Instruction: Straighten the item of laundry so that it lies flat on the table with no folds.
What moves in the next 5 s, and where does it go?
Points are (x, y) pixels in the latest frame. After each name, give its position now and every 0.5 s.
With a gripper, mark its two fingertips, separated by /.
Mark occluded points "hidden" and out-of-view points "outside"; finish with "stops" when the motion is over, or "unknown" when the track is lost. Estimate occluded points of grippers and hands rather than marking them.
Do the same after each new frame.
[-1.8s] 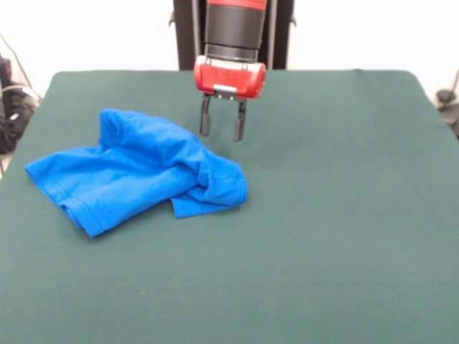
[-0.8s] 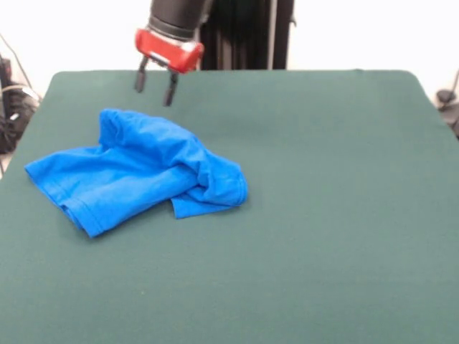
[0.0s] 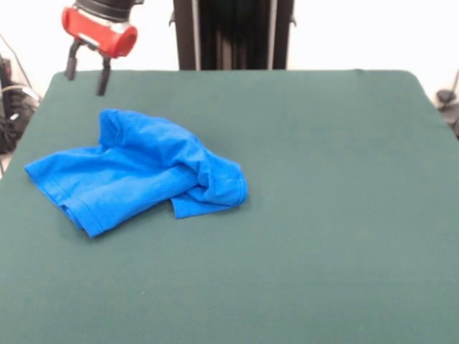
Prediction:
blue cloth garment: (138, 171) (138, 171) (138, 171) (138, 172) (136, 175) (128, 182) (122, 186) (111, 186) (60, 178) (19, 171) (14, 171)
red robot gripper with black fingers: (69, 80)/(100, 95) (33, 101)/(65, 116) (41, 131)/(74, 146) (60, 157)/(92, 170) (60, 176)/(93, 189) (54, 199)/(74, 208) (50, 210)/(63, 215) (36, 200)/(49, 205) outside outside outside

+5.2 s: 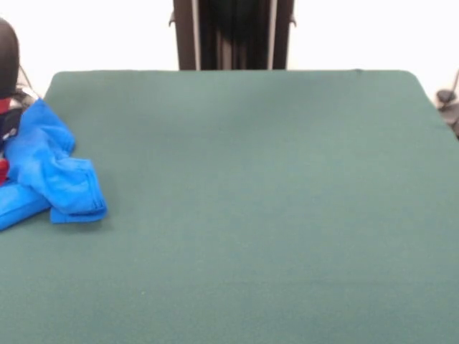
blue cloth garment: (15, 172) (21, 171) (26, 170) (32, 169) (34, 169) (32, 169) (31, 169) (31, 169) (31, 169) (34, 171) (38, 174)
red robot gripper with black fingers: outside outside (0, 163)/(0, 180) (6, 158)/(22, 175) (16, 160)/(28, 178) (16, 161)/(24, 178) (16, 161)/(22, 177) (16, 161)/(22, 177) (16, 161)/(22, 178) (20, 163)/(27, 182) (24, 166)/(31, 184)

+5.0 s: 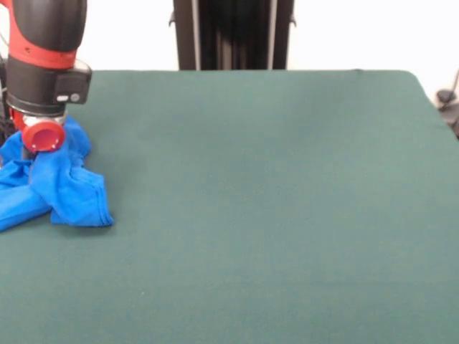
blue cloth garment: (38, 174) (39, 175) (39, 175) (39, 175) (63, 180) (110, 177) (113, 177) (112, 177) (108, 178) (104, 178) (97, 176)
red robot gripper with black fingers: (24, 166)/(31, 184) (26, 166)/(29, 184) (27, 166)/(28, 184) (30, 166)/(29, 184) (81, 166)/(83, 185) (138, 162)/(144, 181) (141, 162)/(149, 182) (137, 160)/(146, 180) (125, 159)/(142, 179) (111, 158)/(129, 177) (86, 161)/(107, 178)

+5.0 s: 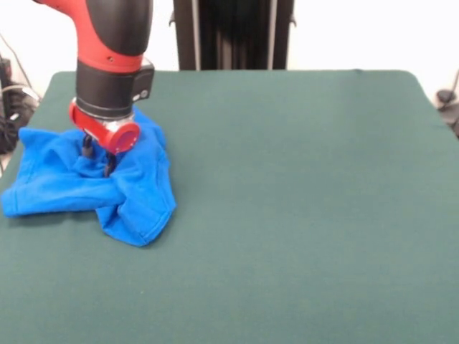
blue cloth garment: (97, 176) (77, 175) (25, 166) (9, 156) (4, 148) (2, 144) (1, 144) (1, 145) (2, 145) (8, 145) (42, 146)
red robot gripper with black fingers: (86, 161)/(107, 178) (54, 162)/(76, 182) (0, 153)/(15, 172) (0, 145)/(3, 164) (0, 138)/(4, 156) (0, 136)/(4, 154) (0, 136)/(4, 154) (0, 138)/(5, 157) (2, 137)/(7, 155) (11, 132)/(15, 145) (66, 135)/(70, 144)

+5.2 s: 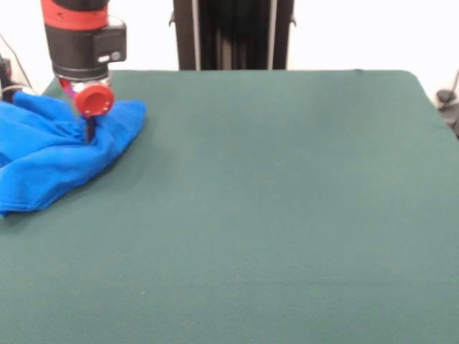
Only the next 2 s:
red robot gripper with black fingers: (87, 137)/(90, 144) (96, 143)/(99, 150) (98, 148)/(101, 155) stops

